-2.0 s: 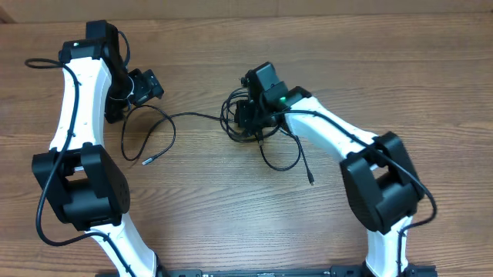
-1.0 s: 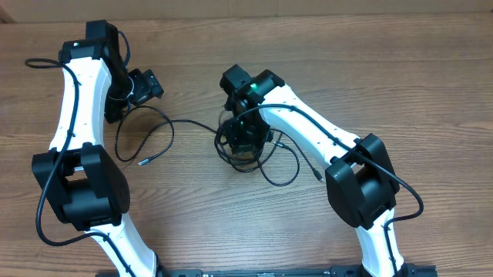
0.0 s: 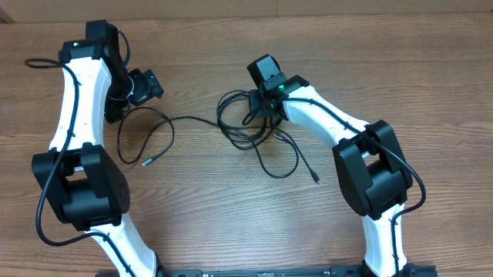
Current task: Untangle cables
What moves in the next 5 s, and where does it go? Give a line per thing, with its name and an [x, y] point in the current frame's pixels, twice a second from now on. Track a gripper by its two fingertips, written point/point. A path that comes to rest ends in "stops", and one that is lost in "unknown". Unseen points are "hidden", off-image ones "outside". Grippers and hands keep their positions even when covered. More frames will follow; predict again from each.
long black cable with silver plug: [191, 135] [191, 135] [191, 135] [190, 135] [188, 134] [185, 132] [185, 135] [185, 136] [197, 127] [248, 95] [296, 78]
black cable with large USB plug: [259, 129] [259, 129] [259, 129] [258, 128] [254, 123] [250, 117] [253, 127] [257, 138] [263, 149] [259, 145] [258, 145]
black cable with small black plugs: [250, 127] [250, 127] [250, 127] [250, 127] [250, 128] [250, 129] [253, 138] [253, 145] [249, 149] [245, 143] [244, 142]
robot's right gripper: [260, 105]/[266, 105] [245, 105]/[255, 105] [235, 144]/[245, 143] [216, 136]/[228, 135] [201, 122]/[205, 119] [207, 127]/[217, 119] [230, 139]/[231, 138] [227, 143]/[227, 143] [219, 133]/[219, 133] [226, 66]/[226, 66] [313, 8]/[313, 8]

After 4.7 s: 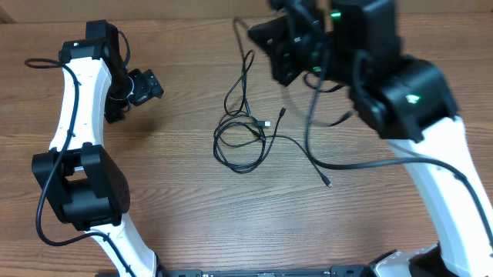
long black cable with silver plug: [281, 77] [307, 78] [281, 86] [324, 119] [279, 115] [235, 110] [203, 120] [190, 150] [182, 168] stops
robot's left gripper: [127, 118]/[159, 97] [127, 118]/[159, 97] [127, 118]/[159, 97] [127, 117]/[159, 97] [127, 118]/[159, 97] [127, 117]/[159, 97] [127, 117]/[159, 97] [127, 117]/[159, 97] [127, 117]/[159, 97] [134, 121]/[164, 99] [163, 148]/[182, 140]
robot's right gripper: [257, 31]/[257, 31] [315, 18]/[315, 18] [299, 35]/[299, 35] [326, 101]/[326, 101] [334, 95]/[334, 95] [264, 45]/[264, 45] [189, 113]/[189, 113] [181, 128]/[204, 127] [244, 110]/[271, 112] [272, 108]/[308, 111] [292, 95]/[327, 102]

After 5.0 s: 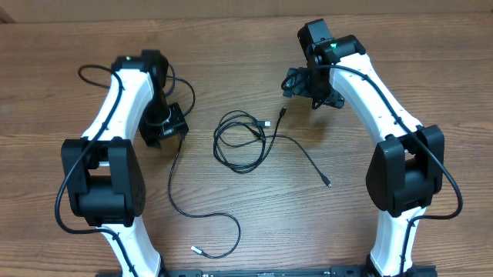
long black cable with silver plug: [182, 168] [191, 175] [104, 96] [32, 131] [40, 123] [77, 131] [73, 131] stops
robot's left gripper: [163, 148]/[182, 140] [181, 158]/[181, 158] [67, 63]/[67, 62] [1, 102]/[1, 102] [13, 91]/[22, 77] [34, 95]/[34, 95] [75, 140]/[75, 139] [105, 138]/[106, 137] [88, 139]/[91, 136] [108, 100]/[120, 87] [177, 122]/[195, 111]

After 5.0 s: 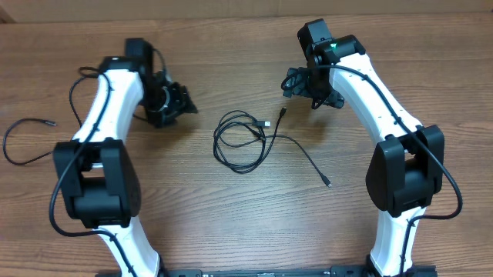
black cable with large USB plug: [258, 145] [258, 145] [258, 145] [258, 145] [230, 112] [201, 88] [180, 103] [191, 118] [202, 122] stops
black cable with small black plugs: [244, 142] [244, 142] [244, 142] [244, 142] [244, 133] [244, 125] stops
robot's left gripper: [177, 122]/[195, 111] [218, 134]/[229, 133] [215, 137]/[231, 137] [222, 136]/[222, 136] [228, 71]/[229, 71] [166, 55]/[167, 55] [133, 72]/[135, 71] [109, 97]/[113, 96] [148, 101]/[158, 97] [202, 129]/[209, 127] [209, 139]/[216, 137]
robot's right gripper: [292, 95]/[327, 102] [292, 95]/[327, 102] [292, 95]/[327, 102] [292, 94]/[327, 102] [291, 92]/[326, 99] [290, 90]/[325, 97] [287, 93]/[322, 101] [283, 103]/[284, 103] [271, 132]/[276, 133] [270, 136]/[277, 138] [270, 136]/[278, 138]

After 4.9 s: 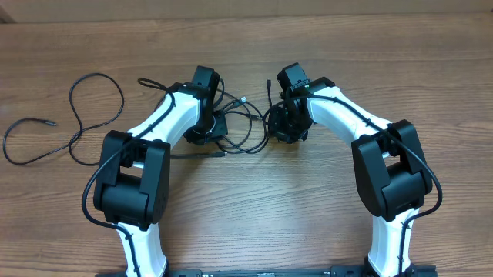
black cable with small black plugs: [243, 125] [244, 125] [244, 125] [244, 125] [243, 127] [242, 127] [239, 127] [239, 127] [242, 129] [261, 131] [291, 133]
robot's left gripper: [210, 139]/[217, 137] [209, 138]/[220, 134] [204, 138]/[212, 135] [200, 136]/[207, 134] [181, 139]/[191, 136] [176, 138]/[187, 135] [176, 138]/[187, 135] [176, 138]/[187, 135] [175, 138]/[186, 134] [174, 139]/[185, 136] [169, 144]/[185, 140]
robot's right gripper: [270, 136]/[278, 138] [271, 136]/[279, 138] [271, 136]/[279, 138] [271, 136]/[280, 138] [272, 137]/[282, 139] [259, 143]/[269, 146] [267, 147]/[280, 150] [259, 138]/[273, 140] [259, 138]/[272, 139] [302, 138]/[312, 138] [322, 131]/[334, 132]

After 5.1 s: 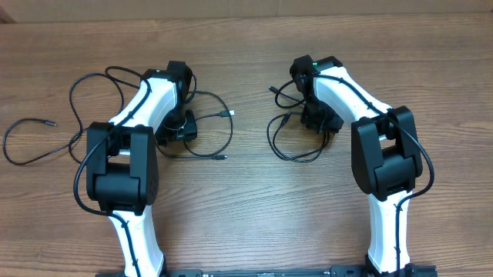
black cable with large USB plug: [196, 128] [196, 128] [196, 128] [200, 128] [204, 129] [207, 130] [210, 123] [213, 117] [215, 111] [213, 109] [212, 107]
black cable with small black plugs: [297, 133] [297, 133] [297, 133] [293, 119] [293, 116] stops
robot's left gripper: [167, 145]/[185, 141] [200, 145]/[200, 145] [193, 157]/[197, 153] [209, 158]/[218, 148] [206, 163]/[215, 151] [214, 161]/[214, 161] [192, 136]/[192, 136] [208, 110]/[210, 110] [215, 115]/[219, 115] [196, 116]/[212, 114] [163, 94]/[178, 88]
robot's right gripper: [321, 130]/[334, 132] [318, 129]/[334, 131] [308, 124]/[341, 130] [292, 100]/[323, 110] [288, 90]/[318, 100] stops

